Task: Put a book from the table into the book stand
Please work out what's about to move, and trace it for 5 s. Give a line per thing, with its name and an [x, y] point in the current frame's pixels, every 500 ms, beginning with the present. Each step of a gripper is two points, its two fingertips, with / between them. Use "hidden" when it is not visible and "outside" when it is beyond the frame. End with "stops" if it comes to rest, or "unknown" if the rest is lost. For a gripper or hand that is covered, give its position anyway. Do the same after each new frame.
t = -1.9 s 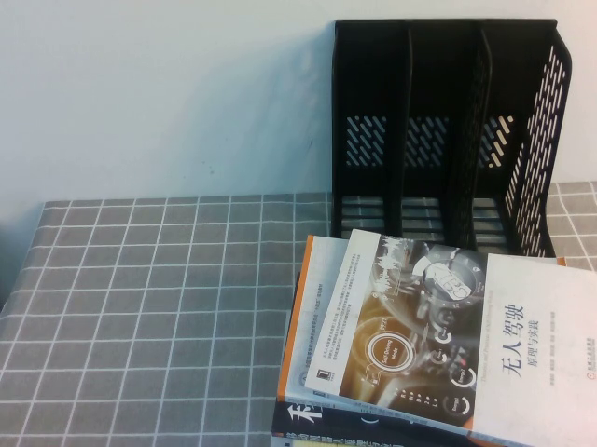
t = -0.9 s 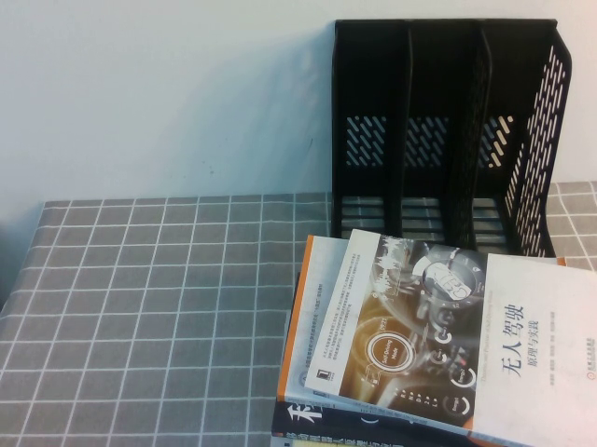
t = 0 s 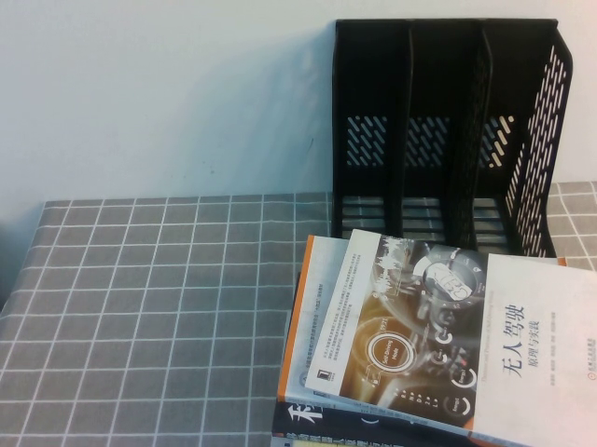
white book with brown dashboard picture: [464, 335] [464, 335] [464, 335] [464, 335] [464, 335] [463, 335] [448, 333] [393, 328] [352, 329] [320, 264] [291, 152]
left gripper: outside outside outside [132, 336]/[132, 346] [140, 285]/[141, 295] [153, 284]/[154, 294] [158, 284]/[159, 294] [162, 280]/[163, 291] [199, 291]/[185, 319] [217, 226]/[196, 255] [206, 100]/[193, 114]
right gripper: outside outside outside outside [576, 332]/[576, 343] outside outside [526, 313]/[527, 325] [481, 307]/[483, 319] [492, 300]/[494, 312] [537, 292]/[539, 304]

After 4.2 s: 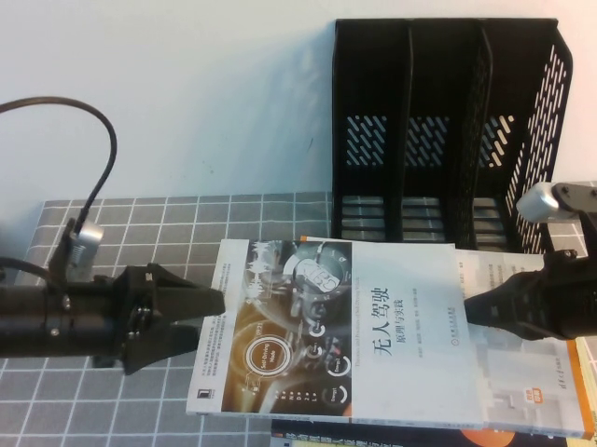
white book with brown dashboard picture: [337, 331] [308, 219] [280, 108] [321, 79] [342, 89] [319, 65] [321, 96] [341, 140] [361, 143] [374, 148] [377, 149]
left gripper: [223, 301]/[198, 339] [212, 175]/[195, 199] [202, 50]/[192, 58] [295, 0]/[286, 5] [329, 6]/[318, 15] outside [353, 48]/[338, 52] [361, 46]/[335, 59] outside [173, 255]/[173, 318] [136, 315]/[125, 417]
right gripper: [465, 305]/[467, 317] [510, 297]/[512, 309] [555, 289]/[557, 301] [580, 302]/[583, 315] outside outside outside outside outside outside outside

